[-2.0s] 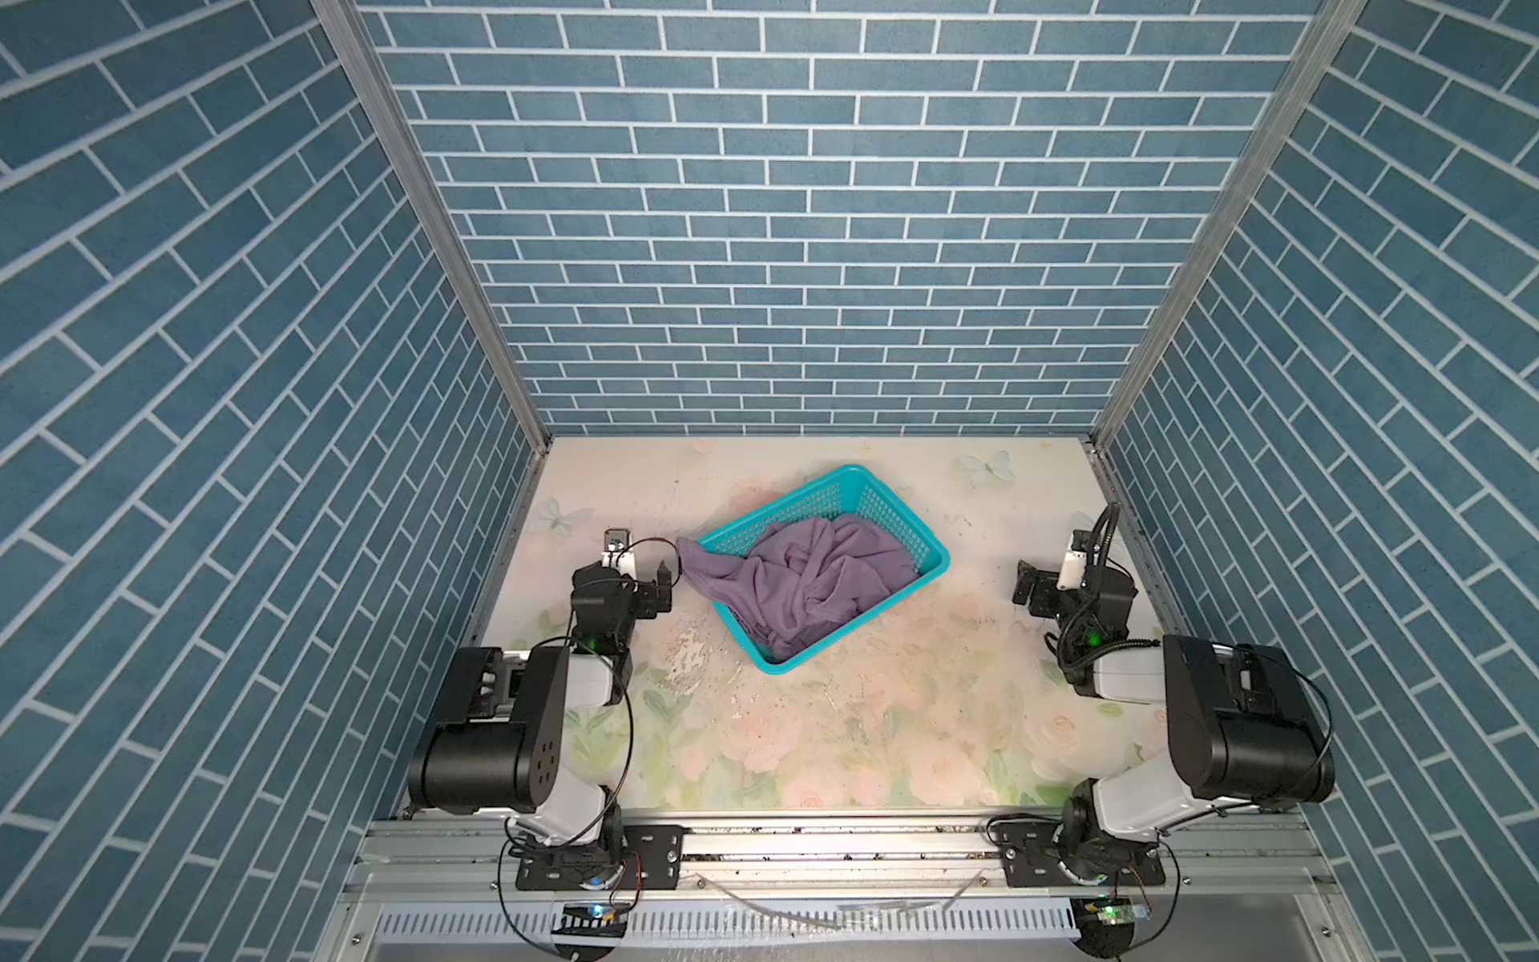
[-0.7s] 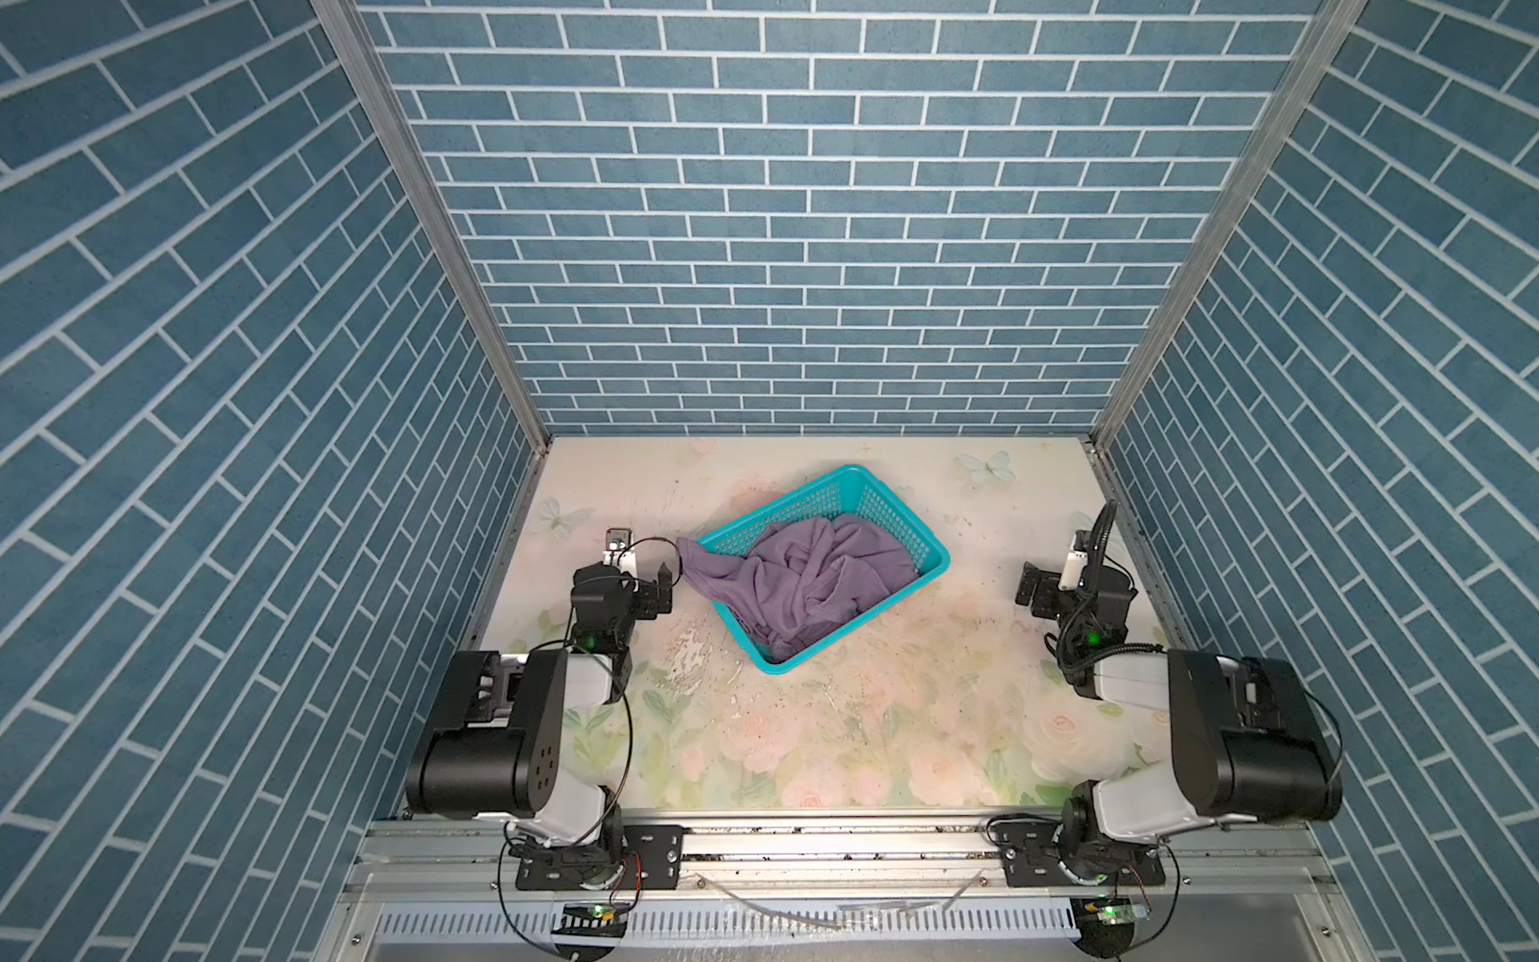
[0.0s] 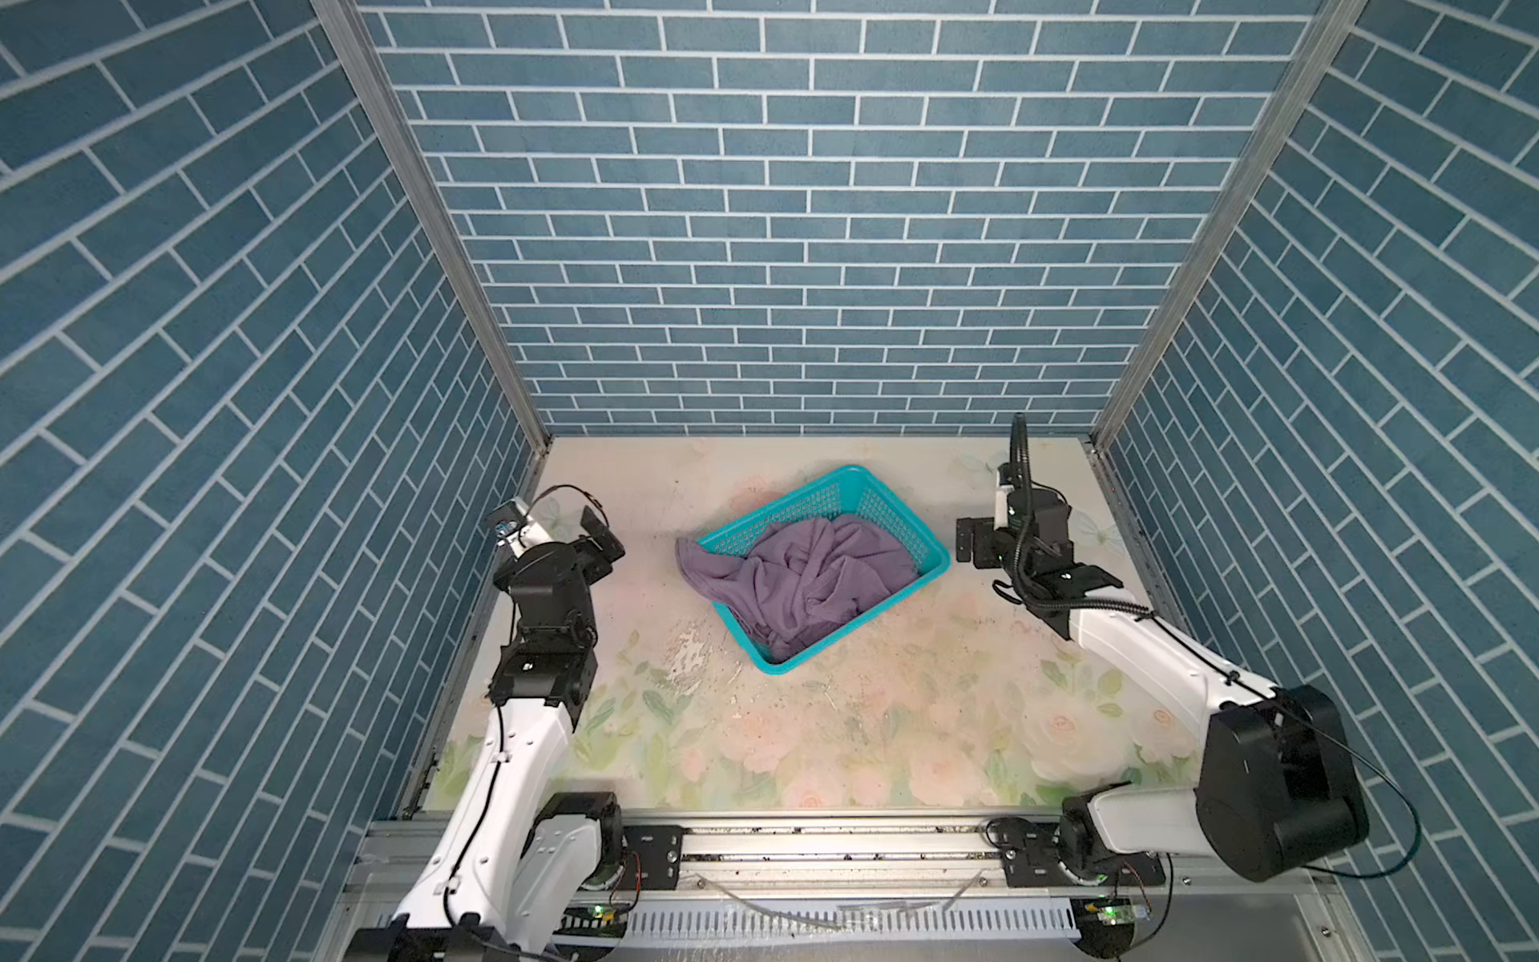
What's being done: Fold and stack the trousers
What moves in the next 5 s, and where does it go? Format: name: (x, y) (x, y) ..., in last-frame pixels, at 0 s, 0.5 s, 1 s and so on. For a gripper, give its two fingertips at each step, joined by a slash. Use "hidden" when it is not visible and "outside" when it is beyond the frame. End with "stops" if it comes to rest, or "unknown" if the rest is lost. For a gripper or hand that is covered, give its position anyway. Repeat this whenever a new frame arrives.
teal plastic basket: (820, 565) (820, 565) (824, 563) (923, 536) (957, 529) stops
purple trousers: (803, 577) (803, 577) (811, 577) (907, 544) (937, 533) (932, 531) (924, 513) (875, 449) (730, 591) (726, 613) (726, 613)
robot's left gripper: (530, 544)/(590, 510) (570, 571)/(604, 545) (683, 598)/(713, 581) (814, 527)/(840, 520) (823, 534)/(853, 530) (665, 551)/(726, 531) (598, 614)/(657, 585) (574, 620)/(638, 584) (544, 629)/(608, 585) (576, 620)/(638, 583) (594, 617)/(655, 583)
robot's right gripper: (961, 522)/(1020, 520) (907, 537)/(937, 535) (944, 535)/(983, 537) (1000, 525)/(1047, 533) (967, 543)/(1024, 551) (924, 541)/(972, 551) (941, 522)/(947, 524) (857, 423)/(867, 417) (756, 521)/(790, 487) (837, 513)/(875, 500) (840, 568)/(876, 560)

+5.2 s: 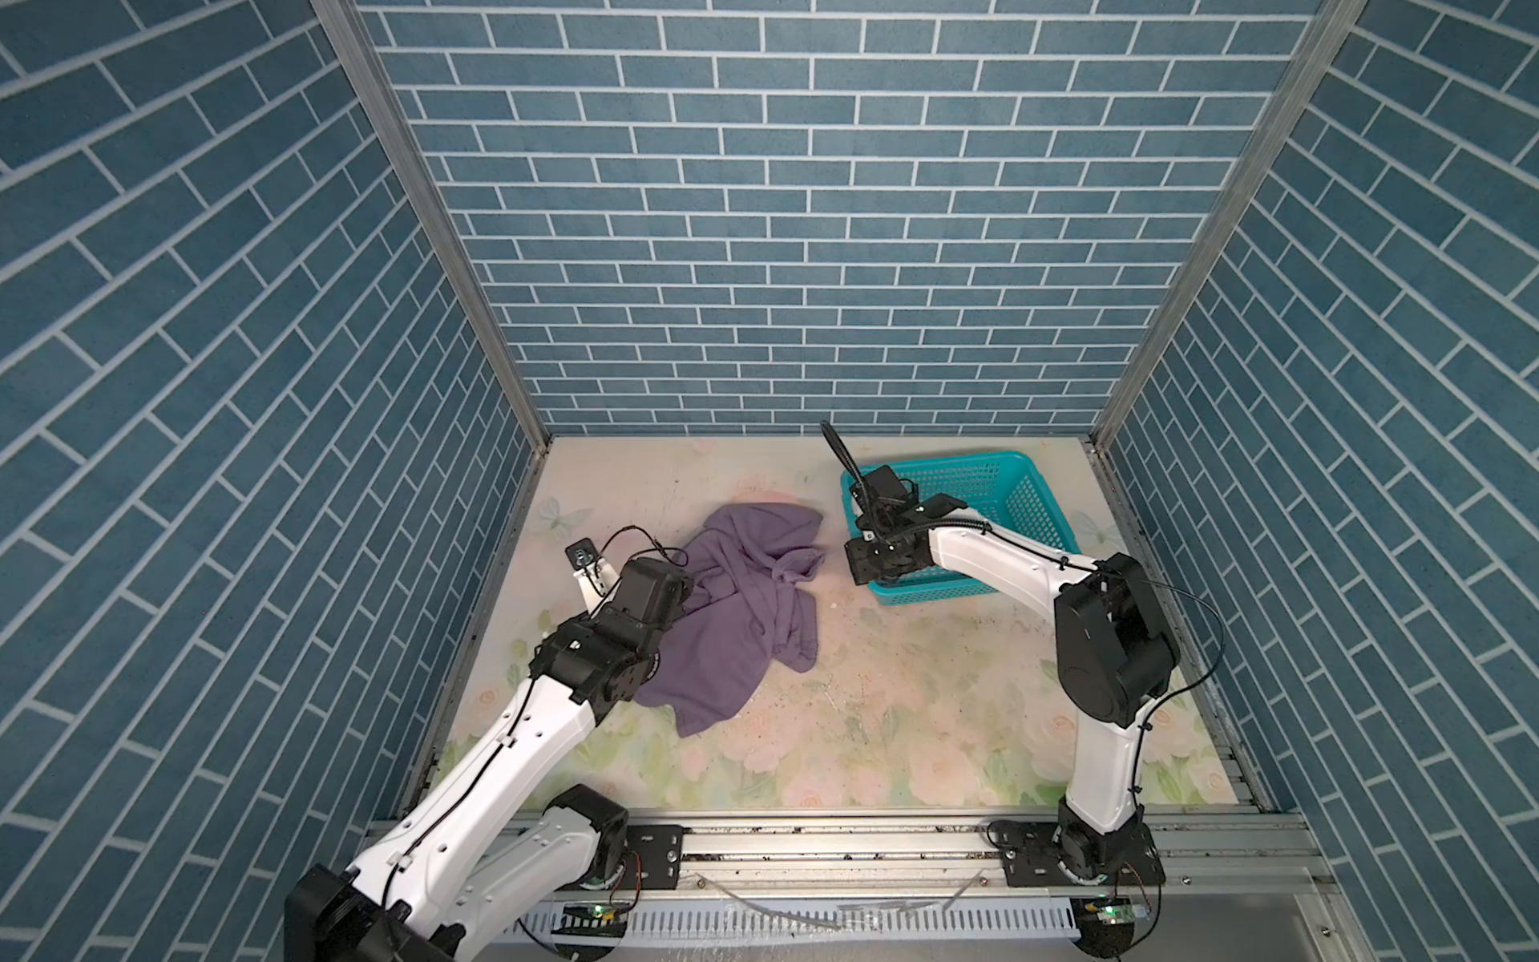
teal plastic basket: (957, 524) (1012, 505) (1026, 484) (1030, 465) stops
purple trousers: (726, 613) (726, 613) (726, 613) (726, 613) (726, 613) (726, 613) (726, 611) (717, 604) (701, 565) (746, 512) (788, 510)
robot's left gripper: (590, 620)/(651, 585) (586, 626)/(647, 589) (583, 627)/(645, 591) (593, 617)/(654, 585) (615, 610)/(675, 584) (675, 599)/(725, 581) (712, 579)/(715, 578) (649, 538)/(651, 537) (662, 443)/(665, 442) (735, 369)/(738, 369) (797, 406)/(800, 406)
robot's right gripper: (853, 568)/(883, 562) (916, 548)/(928, 545) (945, 512)/(952, 511) (932, 491)/(939, 490) (915, 478)/(935, 475) (833, 473)/(868, 462) (787, 562)/(792, 561) (785, 468)/(785, 468) (805, 481)/(827, 471) (802, 510)/(847, 488) (786, 460)/(804, 454)

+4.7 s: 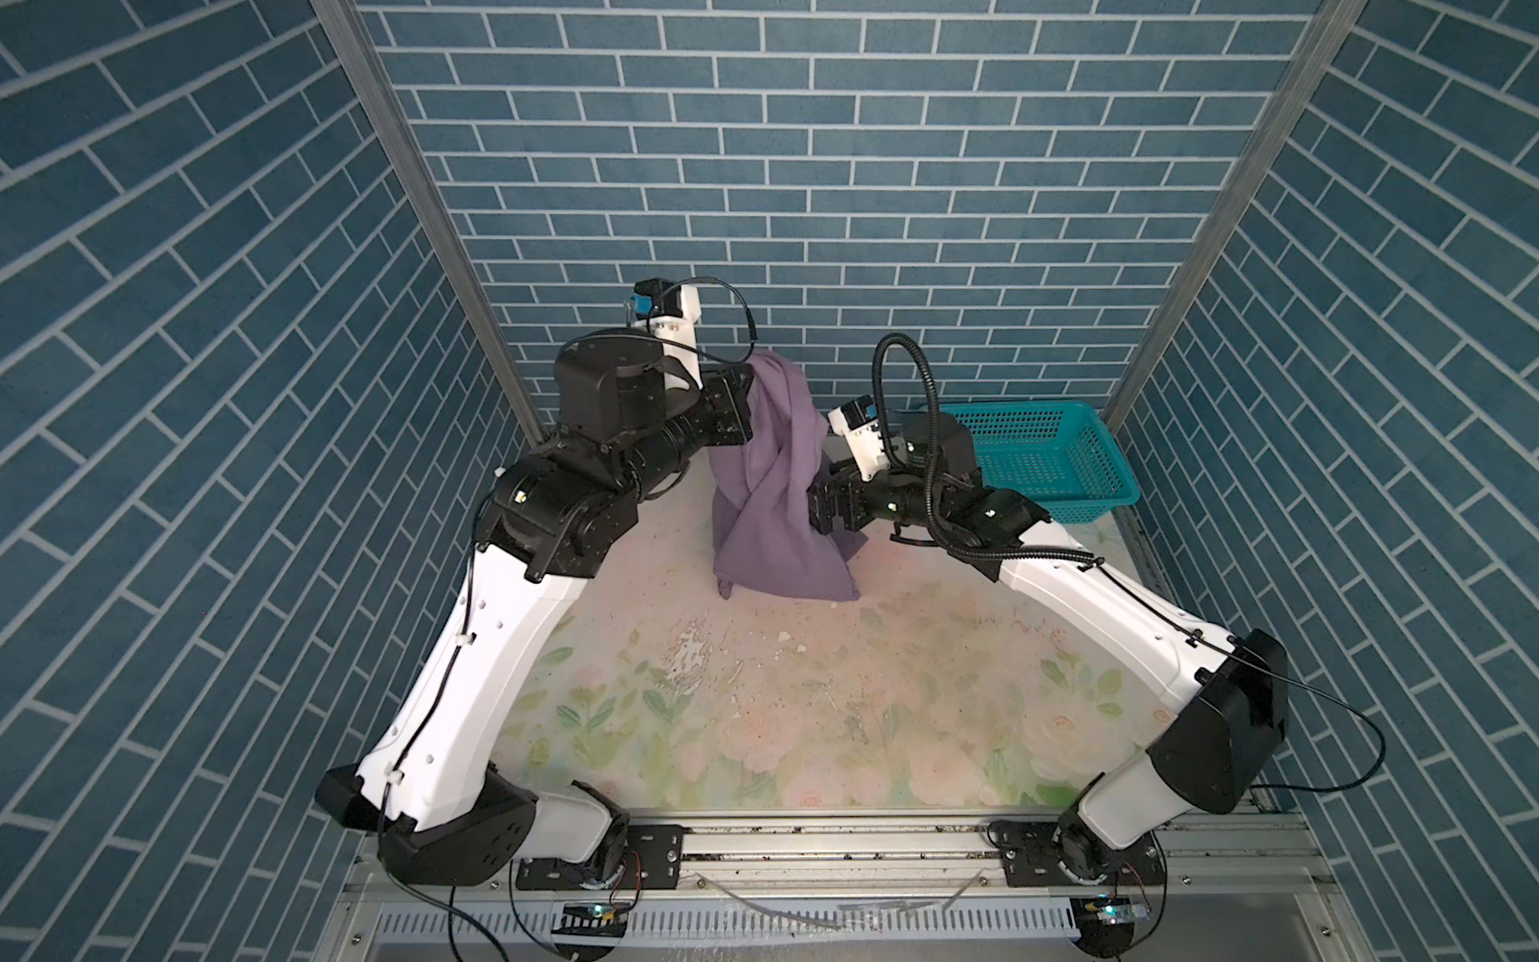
purple trousers: (779, 488) (794, 524) (823, 547) (818, 553) (814, 551) (797, 539) (725, 552) (683, 572) stops
robot's left gripper: (749, 370)/(752, 370) (805, 443)/(823, 441) (754, 524)/(788, 518) (672, 595)/(714, 574) (693, 604)/(720, 588) (703, 558)/(705, 557) (593, 433)/(596, 433) (577, 453)/(580, 452) (572, 443)/(576, 442) (575, 462)/(578, 461) (585, 471)/(589, 471)
robot's right gripper: (785, 494)/(827, 473) (847, 439)/(848, 439) (937, 466)/(938, 466) (921, 485)/(953, 490) (924, 488)/(956, 493) (928, 497)/(957, 501) (823, 525)/(870, 508) (723, 577)/(763, 539) (643, 559)/(686, 521) (697, 488)/(699, 488) (771, 480)/(772, 480)

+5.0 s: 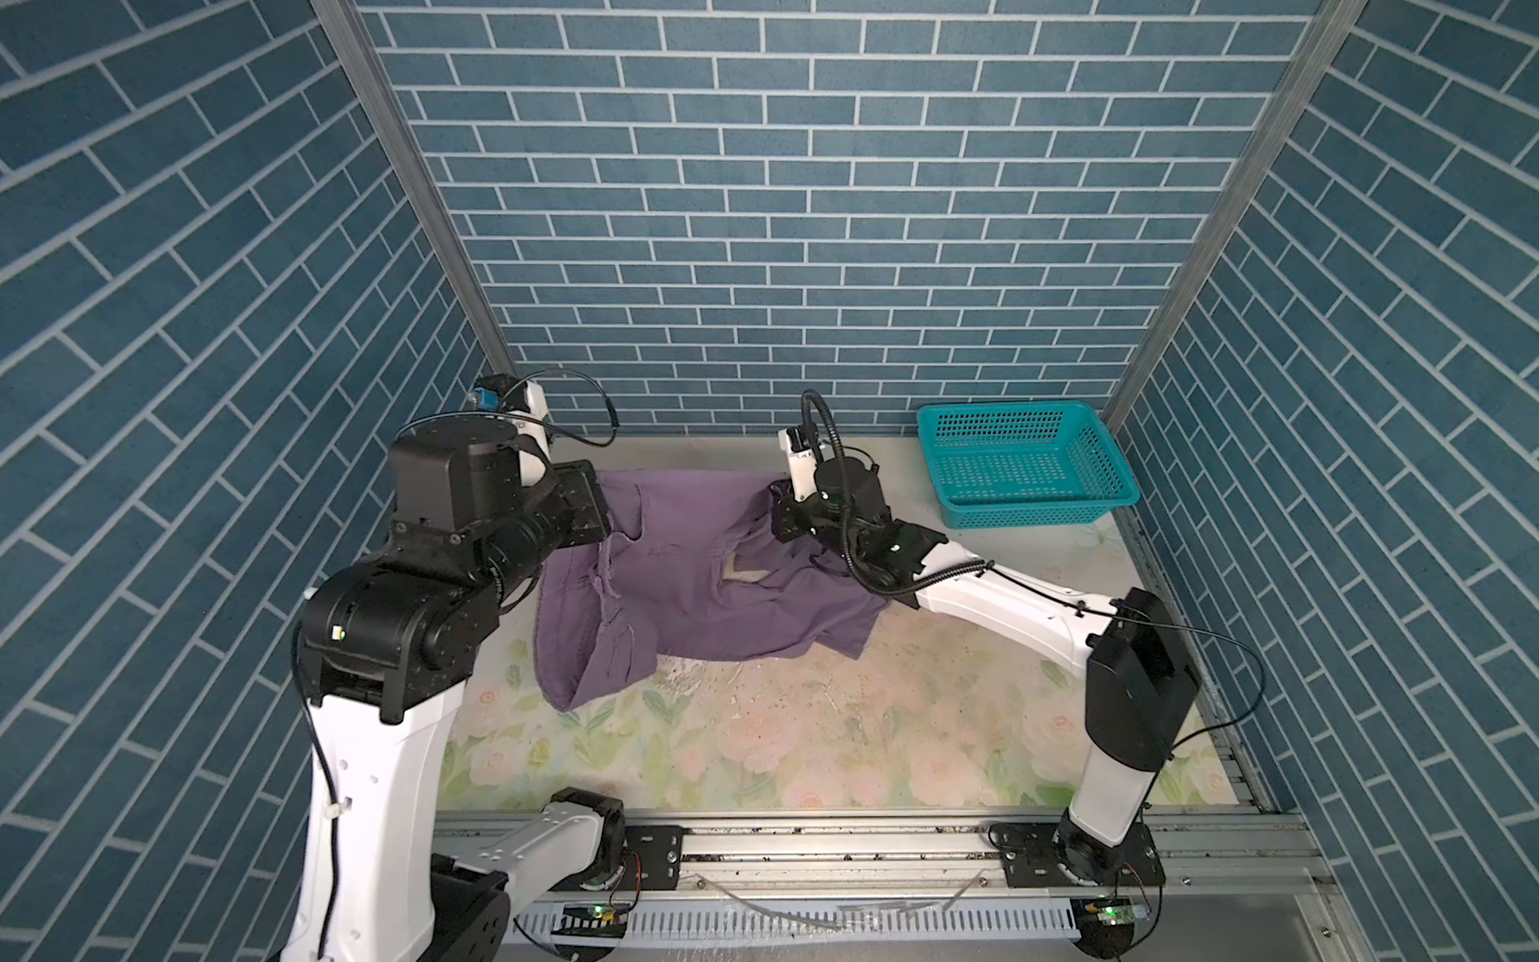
purple trousers: (695, 572) (751, 536) (723, 548) (667, 582) (655, 591) (661, 585) (708, 559) (780, 528) (724, 581) (698, 613) (709, 613)
robot's left gripper: (585, 471)/(589, 471) (632, 434)/(635, 434) (592, 419)/(595, 418) (517, 454)/(521, 453) (514, 460)/(517, 459) (521, 460)/(525, 459) (519, 457)/(523, 456) (498, 457)/(502, 456) (481, 465)/(485, 464) (531, 460)/(534, 459) (554, 443)/(558, 442)
robot's right gripper: (771, 480)/(772, 480) (872, 432)/(873, 431) (841, 429)/(842, 428) (748, 550)/(775, 525) (755, 627)/(786, 604) (770, 597)/(771, 596) (883, 456)/(883, 456) (934, 395)/(935, 394) (806, 511)/(833, 494) (913, 598)/(941, 586) (949, 654)/(992, 653)

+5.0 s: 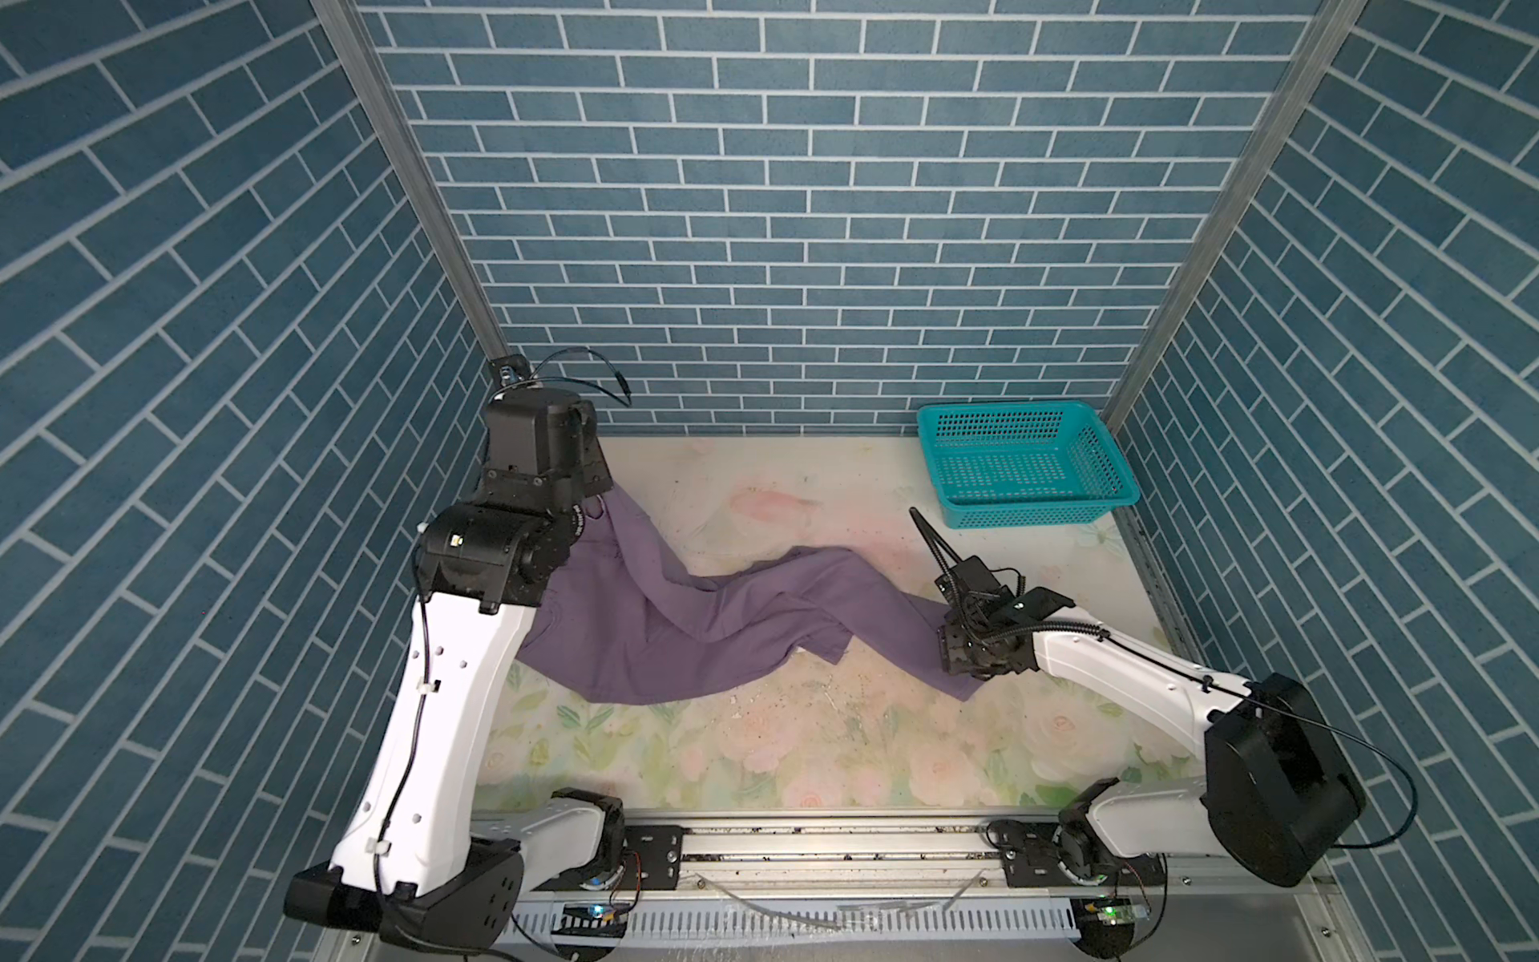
purple trousers: (709, 613) (709, 613) (750, 592) (762, 601) (750, 597) (748, 596) (748, 596) (748, 596) (737, 596) (711, 596) (783, 592)
robot's left gripper: (554, 443)/(558, 442) (549, 445)/(552, 444) (500, 460)/(503, 458) (515, 483)/(517, 481) (515, 480)/(518, 478) (519, 490)/(522, 488) (512, 493)/(514, 491) (512, 497)/(515, 496) (510, 432)/(513, 430) (454, 428)/(457, 426) (698, 480)/(700, 479)
robot's right gripper: (949, 654)/(992, 653) (969, 669)/(970, 669) (1147, 519)/(1149, 519) (1161, 517)/(1164, 518) (1088, 547)/(1111, 555) (1064, 635)/(1098, 651) (1053, 629)/(1083, 645) (1067, 616)/(1067, 616) (1158, 550)/(1158, 550) (1298, 513)/(1299, 514) (1246, 512)/(1247, 513)

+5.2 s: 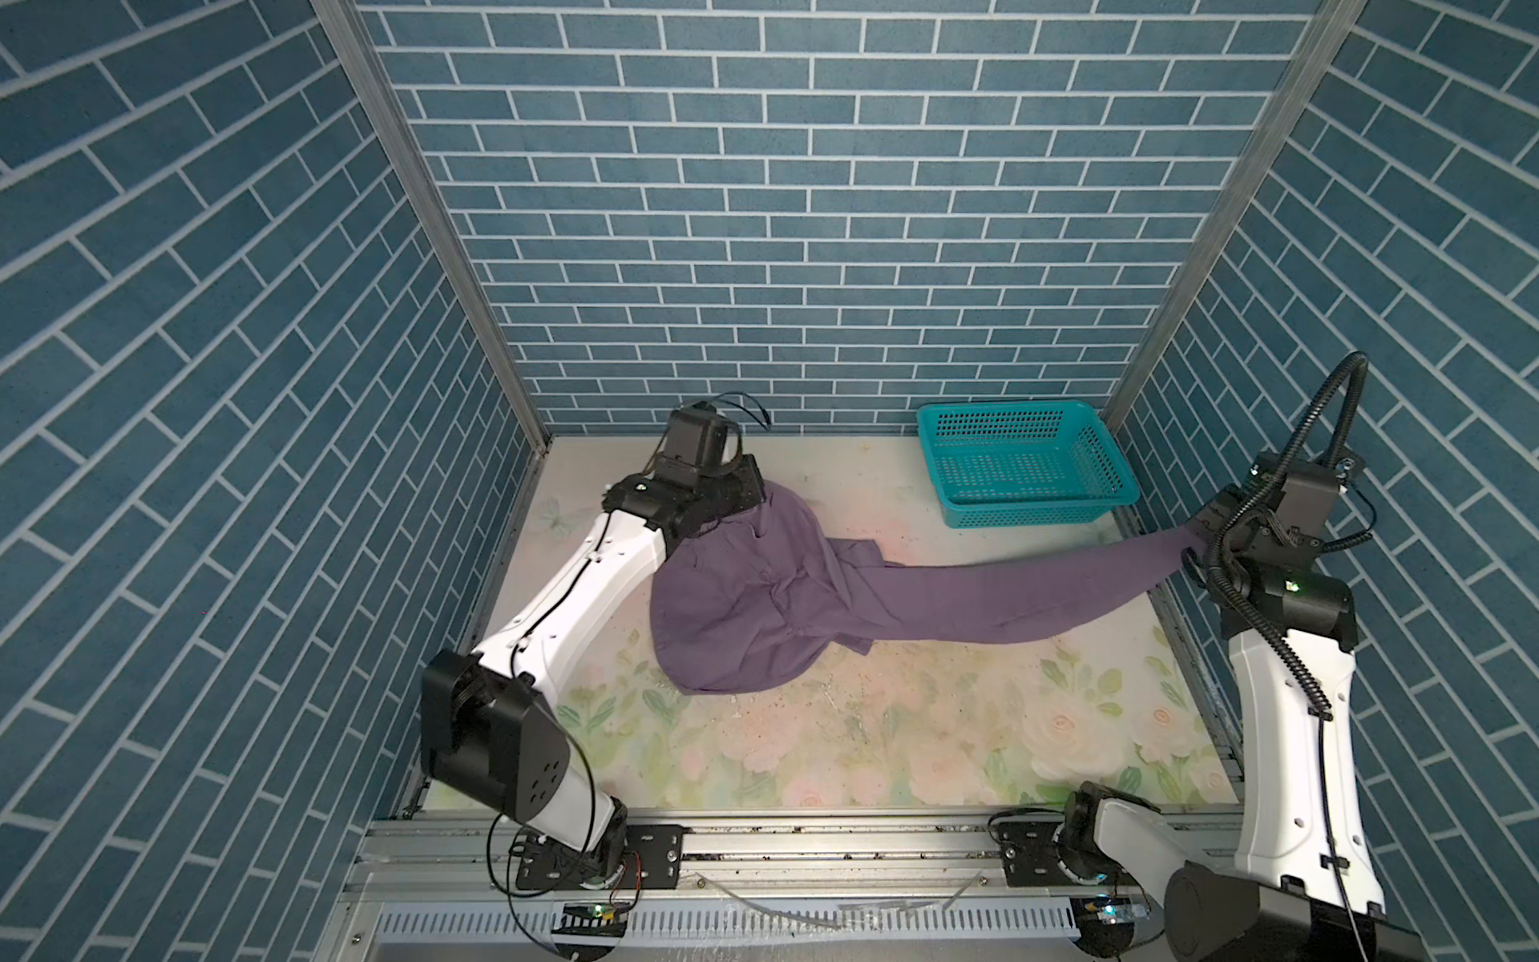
purple trousers: (839, 589) (878, 599) (977, 641) (993, 640) (880, 605) (846, 610) (829, 613) stops
robot's left gripper: (755, 481)/(757, 481) (863, 583)/(865, 583) (963, 636)/(966, 636) (893, 502)/(895, 502) (628, 555)/(630, 553) (567, 526)/(569, 524) (584, 505)/(586, 504) (567, 512)/(593, 486) (572, 563)/(590, 545) (589, 665)/(625, 631) (598, 686)/(631, 653)
robot's right gripper: (1254, 513)/(1255, 514) (1292, 486)/(1292, 486) (1289, 481)/(1289, 482) (1295, 484)/(1295, 485) (1246, 518)/(1246, 518) (1198, 518)/(1199, 519) (1115, 527)/(1115, 527) (1099, 527)/(1126, 547) (1096, 613)/(1096, 613) (1040, 651)/(1055, 664) (1034, 652)/(1034, 652)

